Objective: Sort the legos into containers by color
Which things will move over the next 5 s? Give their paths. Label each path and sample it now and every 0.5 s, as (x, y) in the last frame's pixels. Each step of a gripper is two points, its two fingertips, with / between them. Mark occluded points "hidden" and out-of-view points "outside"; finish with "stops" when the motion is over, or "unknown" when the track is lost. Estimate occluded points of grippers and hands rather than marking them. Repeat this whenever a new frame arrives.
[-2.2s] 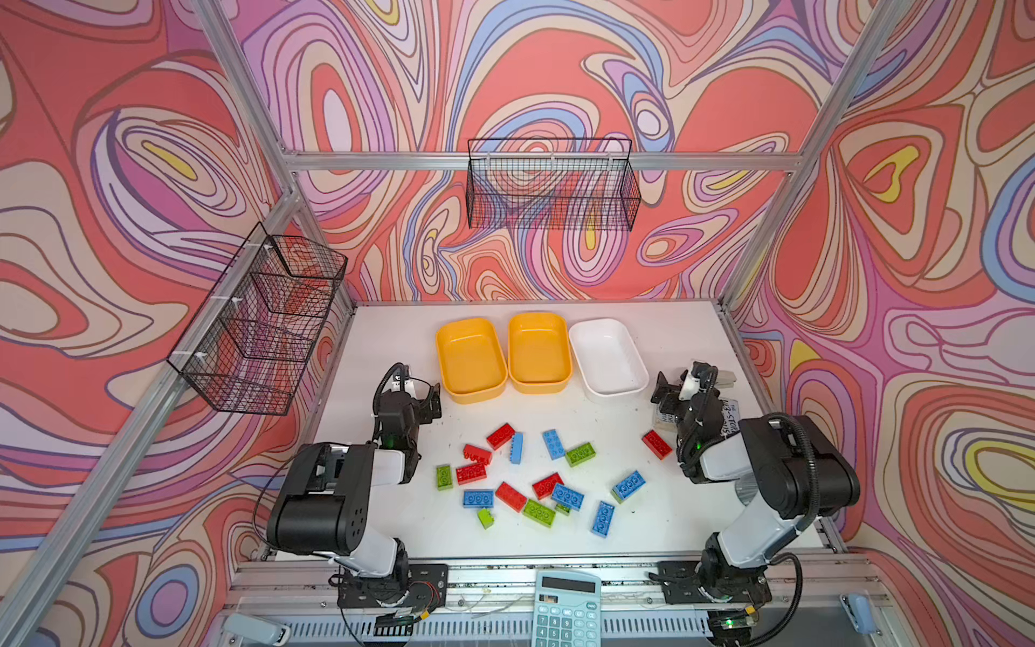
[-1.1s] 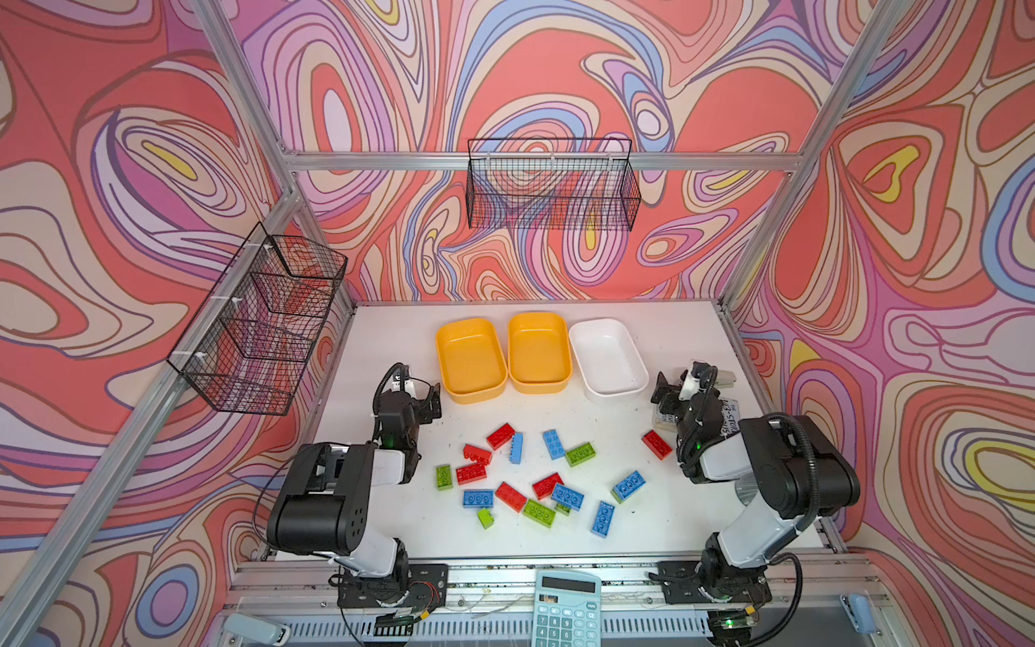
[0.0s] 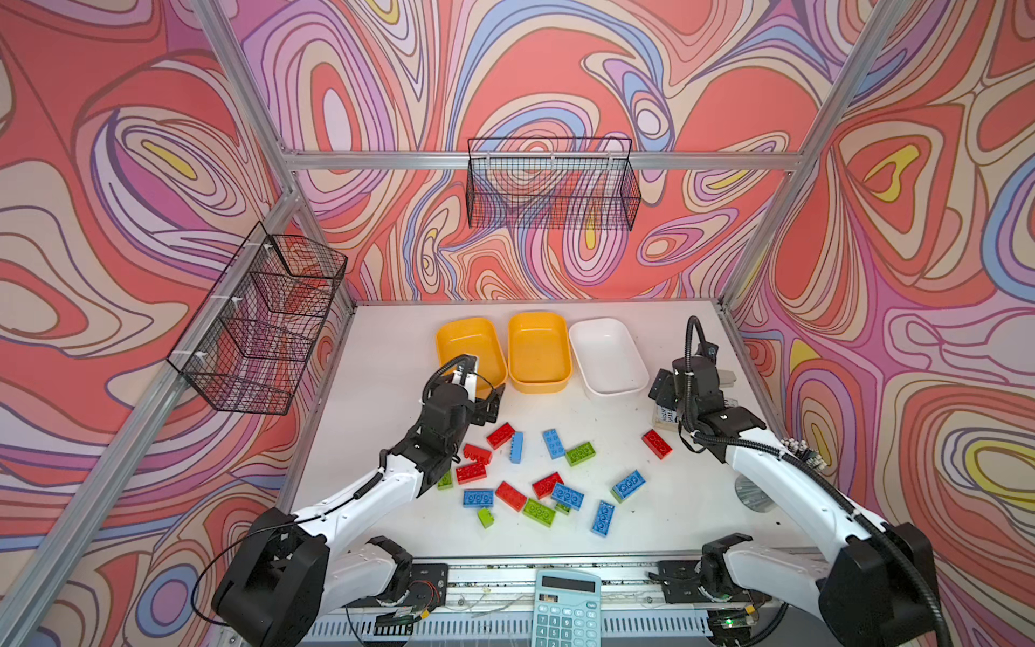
robot's left gripper: (455, 375)/(496, 385) (502, 396)/(539, 420) (504, 398)/(541, 423) (498, 405)/(535, 430) (496, 407)/(534, 432) (494, 412)/(532, 436) (490, 415)/(528, 438) (488, 414)/(527, 436) (489, 417)/(527, 439) (489, 417)/(528, 438) (481, 414)/(521, 433)
robot's right gripper: (661, 378)/(696, 391) (657, 423)/(688, 435) (644, 440)/(676, 450) (635, 435)/(667, 443) (628, 443)/(656, 449) (628, 442)/(646, 446) (631, 436)/(642, 439) (631, 436)/(642, 438) (628, 405)/(639, 407) (592, 342)/(602, 343) (587, 342)/(606, 345)

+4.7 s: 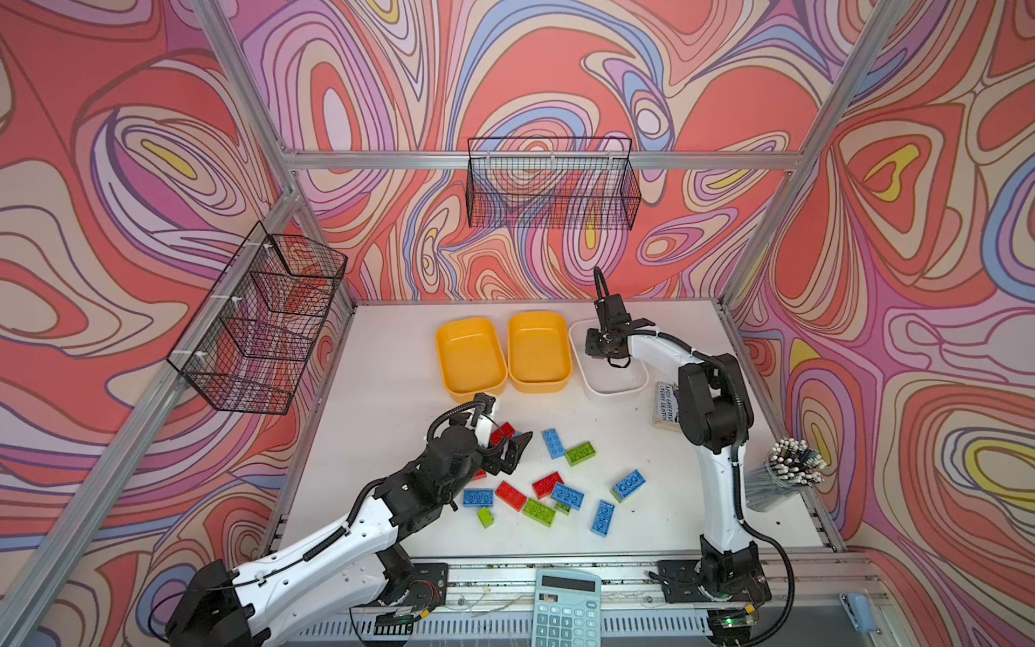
blue lego brick: (627, 484) (627, 484) (627, 484) (627, 484) (627, 484) (627, 484) (628, 481) hidden hidden (542, 354) (542, 354)
robot's left gripper: (484, 414)/(523, 433) (487, 418)/(526, 437) (495, 424)/(532, 443) (491, 433)/(528, 451) (492, 433)/(528, 452) (492, 433)/(529, 452) (492, 434)/(529, 452) (490, 434)/(527, 452) (487, 435)/(524, 451) (473, 435)/(514, 447) (476, 433)/(516, 446)
robot's right gripper: (589, 346)/(603, 348) (598, 352)/(620, 356) (608, 439)/(635, 444) (622, 461)/(649, 473) (625, 468)/(652, 483) (621, 474)/(644, 487) (623, 476)/(635, 483) (617, 450)/(628, 455) (566, 362)/(577, 365) (536, 340)/(551, 341) (557, 359)/(580, 359)

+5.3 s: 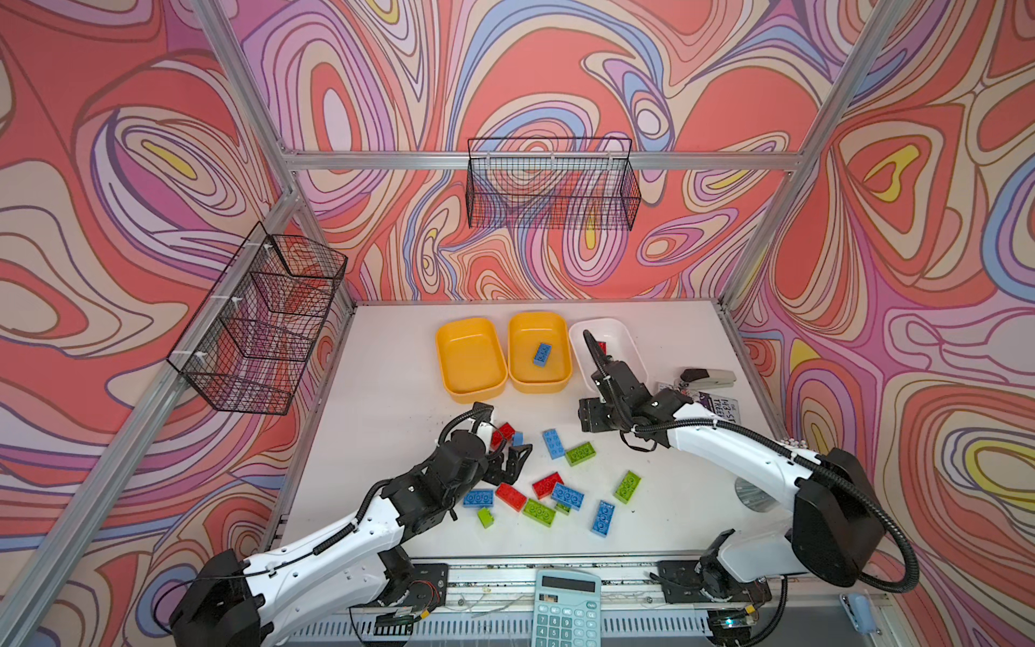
green lego brick: (579, 455) hidden hidden hidden hidden hidden (475, 372) stops
robot's left gripper: (484, 433)/(523, 447) (481, 433)/(520, 446) (471, 440)/(511, 452) (470, 442)/(510, 454) (468, 444)/(507, 455) (461, 449)/(501, 458) (445, 458)/(487, 464) (417, 468)/(461, 461) (410, 480)/(452, 470) stops
robot's right gripper: (579, 414)/(609, 411) (576, 454)/(607, 447) (566, 458)/(596, 449) (567, 459)/(591, 451) (560, 436)/(583, 429) (499, 367)/(521, 360) (466, 365)/(490, 357) (480, 369)/(509, 358) (519, 385)/(550, 374) (531, 390)/(563, 379) (532, 394)/(564, 383)

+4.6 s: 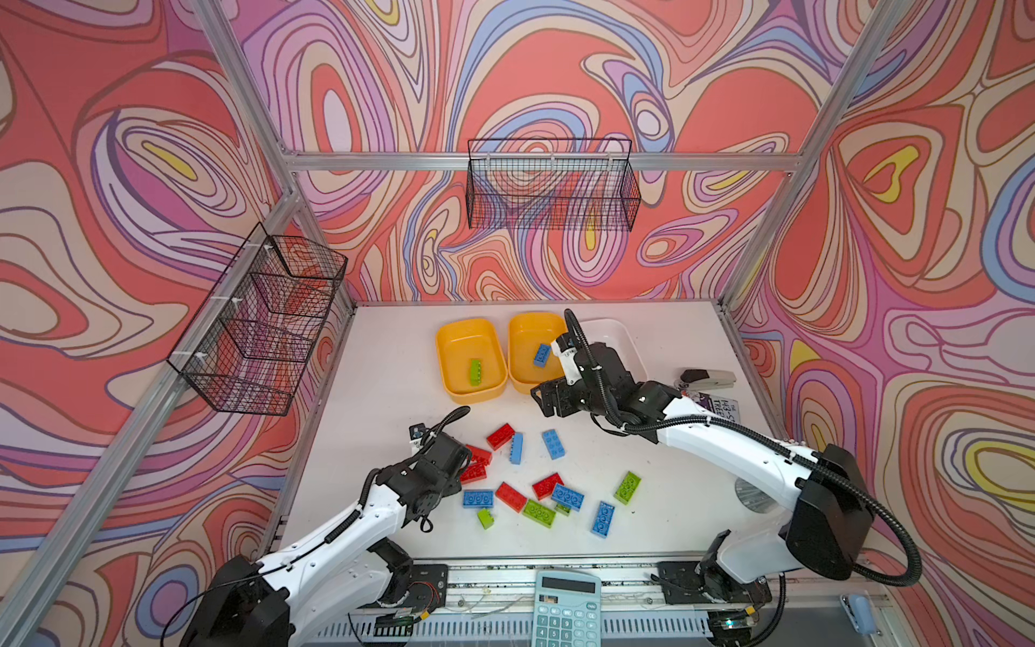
robot's left gripper: (418, 481)/(448, 472) (417, 479)/(443, 469) (424, 485)/(444, 478) (438, 468)/(445, 466) (456, 410)/(462, 408) (455, 359)/(471, 355) (454, 377)/(487, 369) (477, 412)/(513, 410) (474, 409)/(510, 407) (464, 415)/(501, 413) (446, 425)/(485, 422)
robot's right gripper: (532, 392)/(564, 381) (532, 395)/(564, 384) (534, 401)/(566, 390) (543, 401)/(576, 390) (562, 405)/(596, 395) (579, 410)/(614, 405) (606, 441)/(644, 446) (616, 469)/(650, 479) (617, 478)/(641, 485) (618, 482)/(630, 486) (557, 407)/(569, 408)

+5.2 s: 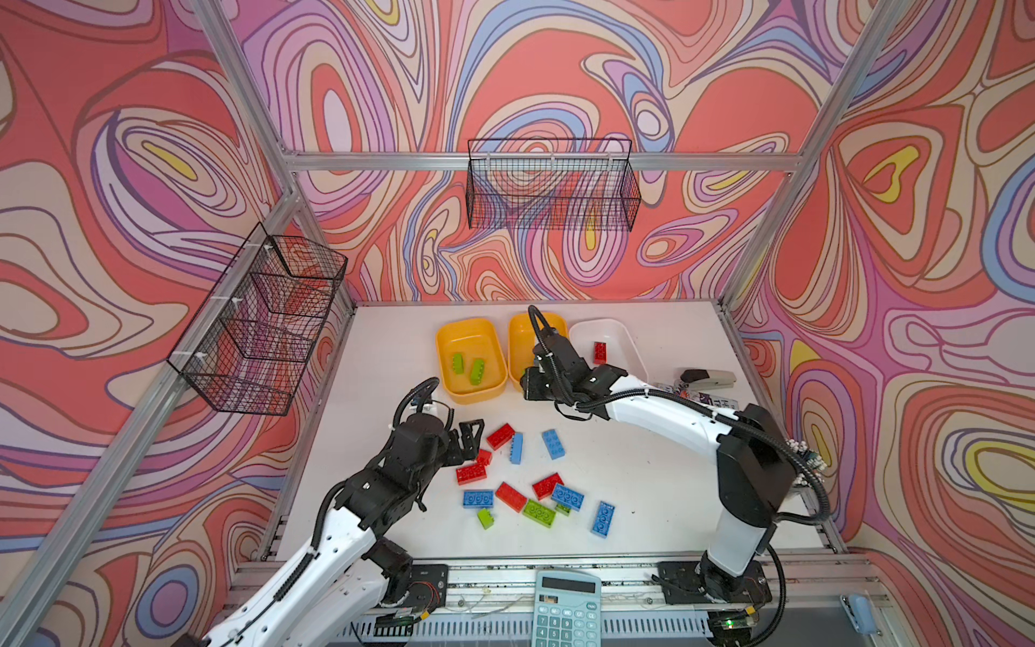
blue lego brick: (553, 443) (553, 443) (553, 443) (553, 443) (553, 443) hidden hidden hidden hidden hidden (519, 362)
robot's left gripper: (435, 430)/(475, 425) (416, 450)/(457, 440) (421, 450)/(463, 440) (458, 445)/(496, 440) (474, 439)/(511, 436) (464, 441)/(502, 437) (458, 446)/(496, 442) (448, 449)/(488, 445) stops
robot's right gripper: (521, 381)/(532, 382) (463, 356)/(475, 355) (476, 361)/(499, 356) (541, 414)/(565, 408) (546, 432)/(567, 427) (547, 445)/(560, 441) (543, 442)/(555, 439) (541, 438)/(551, 436) (539, 400)/(550, 398) (537, 338)/(547, 337) (526, 341)/(548, 340)

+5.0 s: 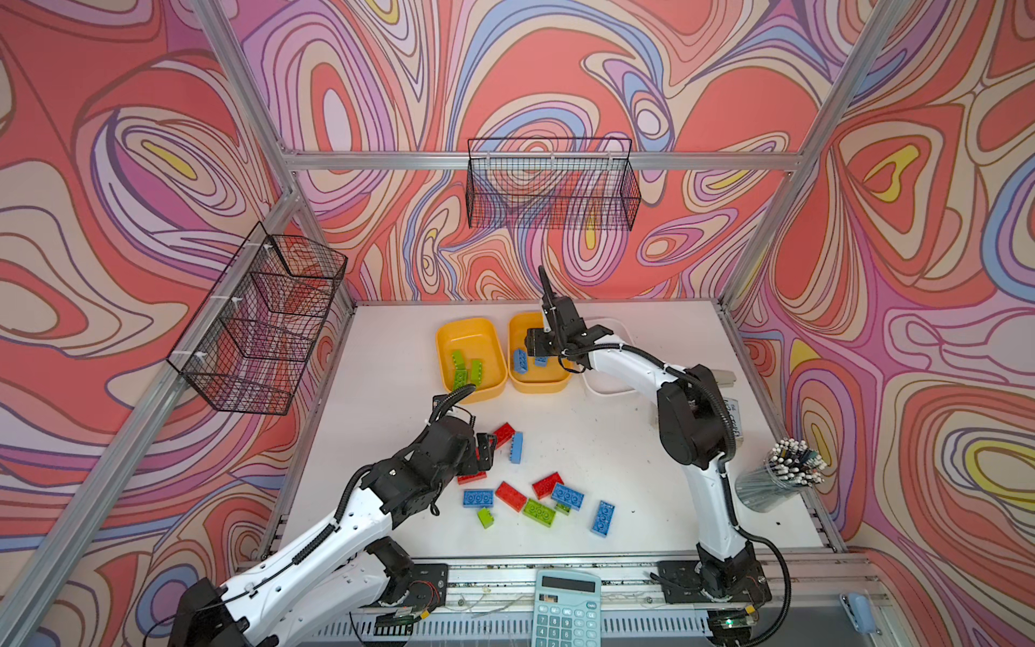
blue lego brick: (516, 448) (516, 448) (516, 448) (516, 448) hidden hidden hidden (539, 375) stops
robot's left gripper: (445, 444)/(488, 440) (448, 443)/(490, 439) (445, 456)/(486, 451) (433, 470)/(473, 463) (431, 472)/(472, 465) (433, 473)/(474, 467) (433, 472)/(475, 466) (433, 500)/(470, 490) (442, 507)/(480, 500) (455, 497)/(494, 494) (453, 494)/(493, 490)
robot's right gripper: (526, 341)/(548, 340) (539, 368)/(563, 366) (519, 434)/(543, 427) (509, 446)/(532, 441) (514, 446)/(521, 444) (521, 382)/(529, 381) (525, 353)/(542, 351) (532, 347)/(564, 343) (551, 377)/(584, 372) (556, 389)/(588, 383) (554, 400)/(586, 396)

